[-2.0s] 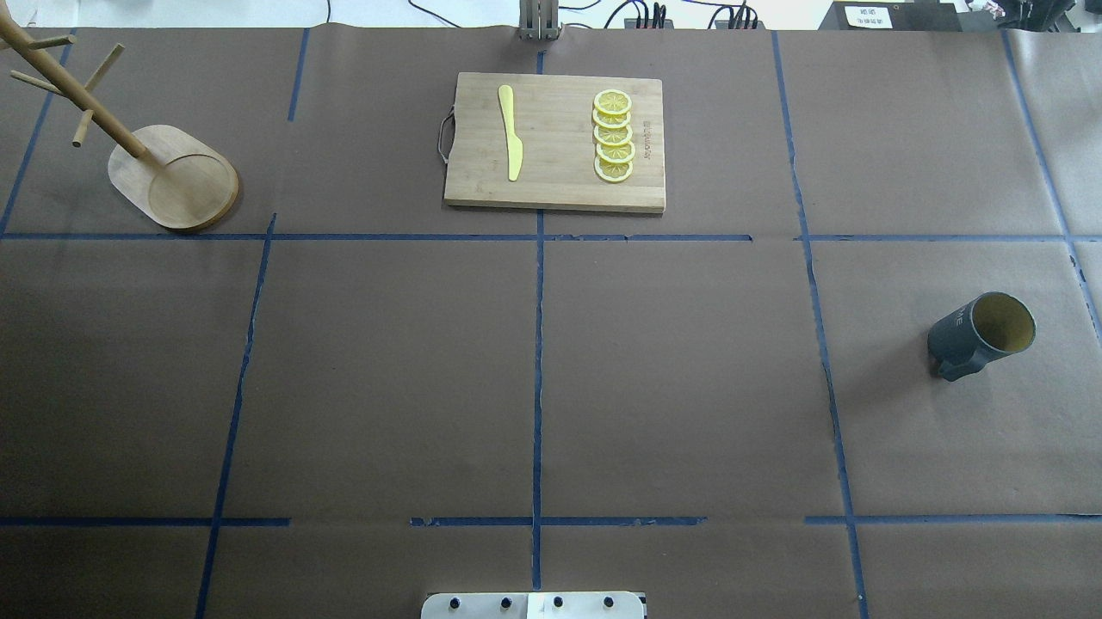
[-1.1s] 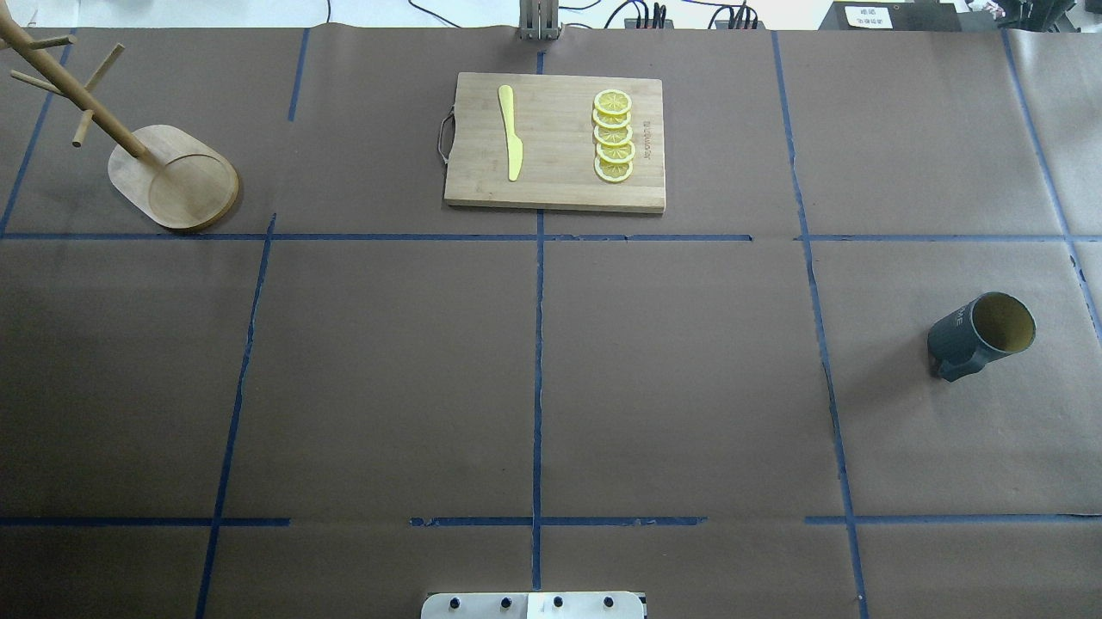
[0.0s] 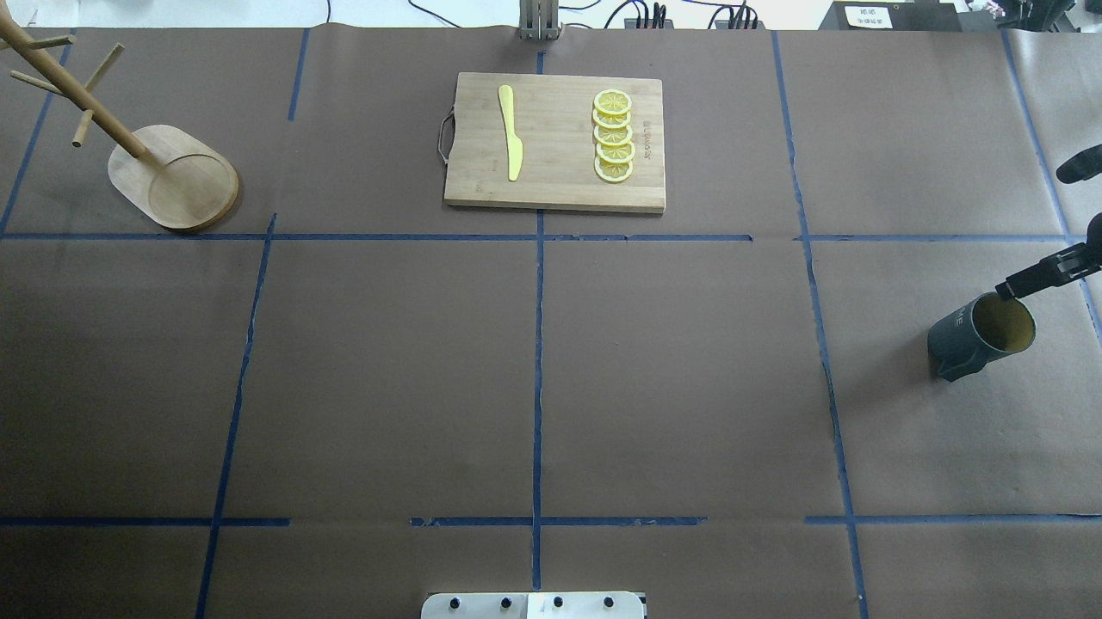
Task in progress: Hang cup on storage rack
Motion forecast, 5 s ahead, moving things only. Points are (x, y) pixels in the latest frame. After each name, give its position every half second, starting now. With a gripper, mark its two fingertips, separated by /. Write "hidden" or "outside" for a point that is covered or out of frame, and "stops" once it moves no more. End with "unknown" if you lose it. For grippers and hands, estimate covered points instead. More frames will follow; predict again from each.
dark teal cup: (980, 335) (980, 335) (979, 336) (972, 332) (934, 307) (801, 278) (650, 301) (556, 316) (514, 334) (522, 335) (530, 337)
robot's right gripper: (994, 289)/(1049, 268) (986, 324)/(1038, 302) (977, 336)/(1019, 317) (988, 327)/(991, 326) (954, 303)/(956, 302) (834, 276)/(837, 275) (680, 299)/(683, 299) (574, 322)/(577, 323) (542, 335)/(546, 335) (552, 339)/(555, 339) (540, 334)/(577, 336)

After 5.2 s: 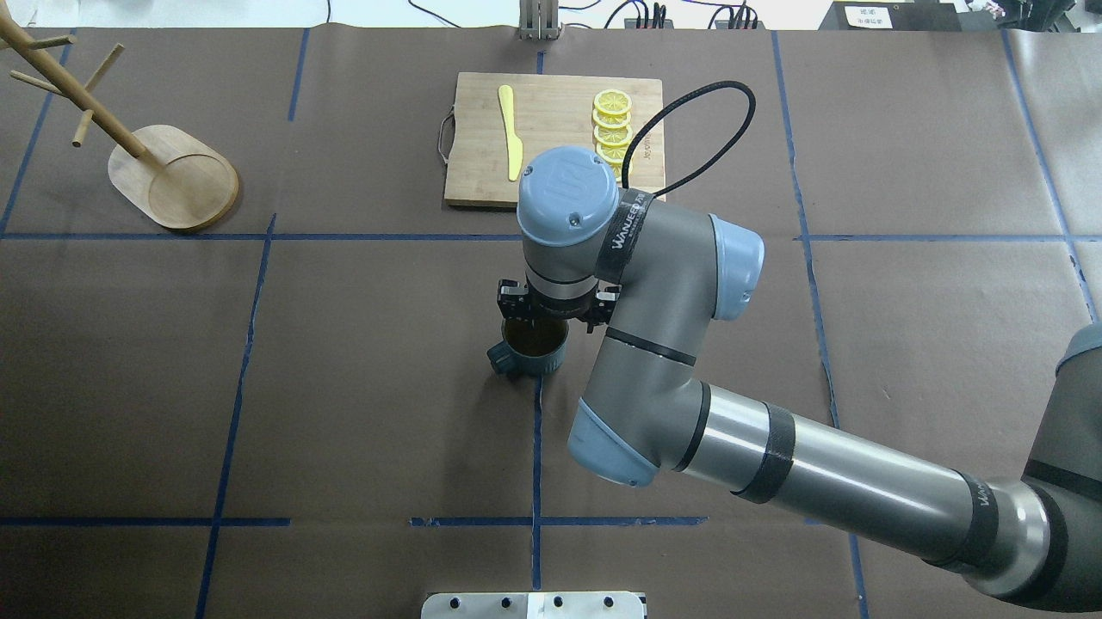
robot's left gripper: outside outside outside outside outside outside (64, 230)/(100, 268) (281, 270)/(318, 315) (424, 332)/(464, 382) (467, 343)/(507, 391) (479, 339)/(519, 384)
robot's right gripper: (532, 324)/(581, 327) (552, 263)/(624, 270) (715, 192)/(783, 191) (927, 187)/(988, 170) outside outside stops

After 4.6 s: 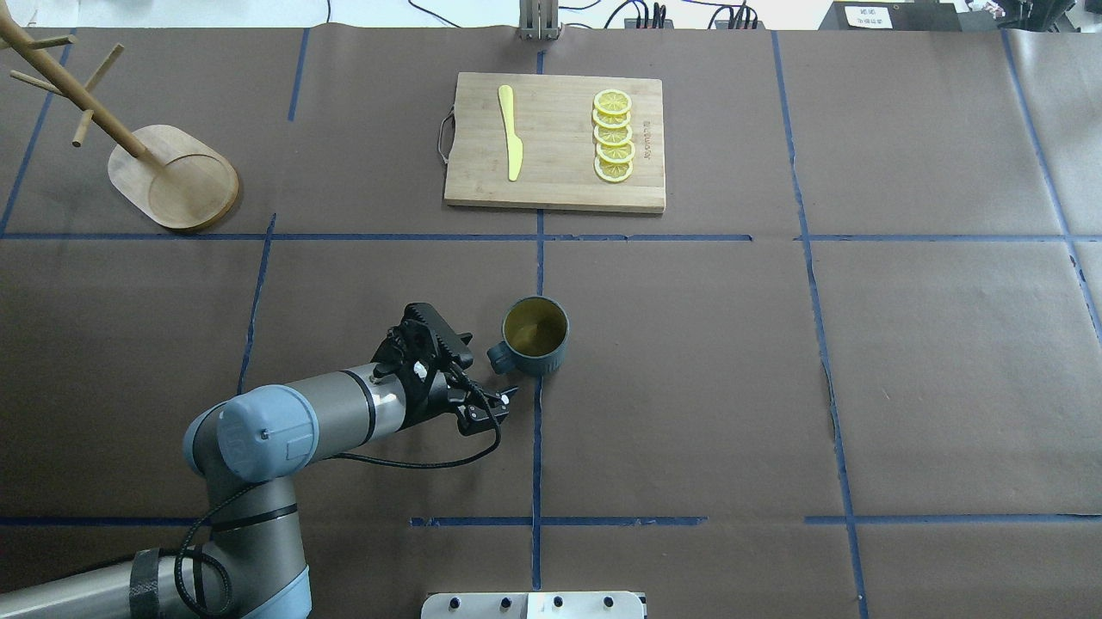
dark teal cup: (532, 337) (532, 337) (533, 334) (541, 324) (543, 306) (514, 256) (465, 184) (392, 122) (305, 69) (221, 20) (170, 40)
robot's left gripper: (469, 343)/(509, 390) (484, 338)/(523, 382) (498, 346)/(520, 371) (511, 351)/(520, 362) (523, 344)/(533, 352) (500, 297)/(511, 300) (470, 239)/(479, 234) (402, 141)/(406, 127) (310, 53)/(309, 33) (219, 30)/(213, 9) (149, 42)/(141, 22)

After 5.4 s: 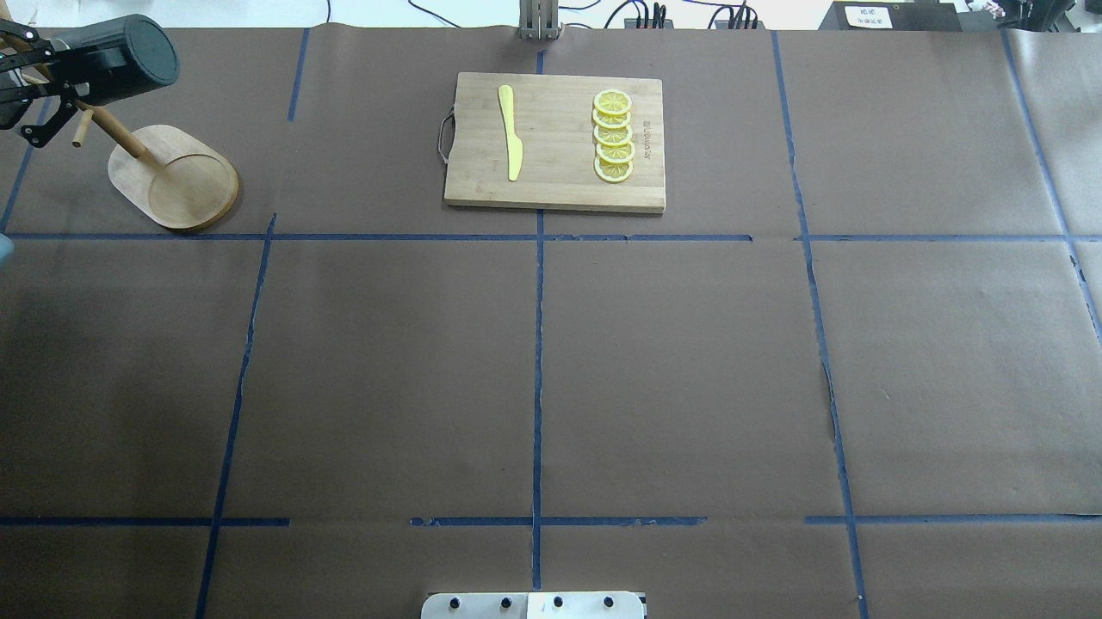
dark teal cup: (124, 58) (114, 46) (104, 40) (95, 48) (87, 58) stops
robot's left gripper: (114, 72)/(105, 53) (94, 57)/(84, 38) (98, 49)/(88, 30) (88, 60)/(78, 42) (77, 76)/(67, 58) (77, 98)/(53, 54) (75, 115)/(32, 38) (61, 137)/(33, 59) (13, 161)/(10, 102) outside outside

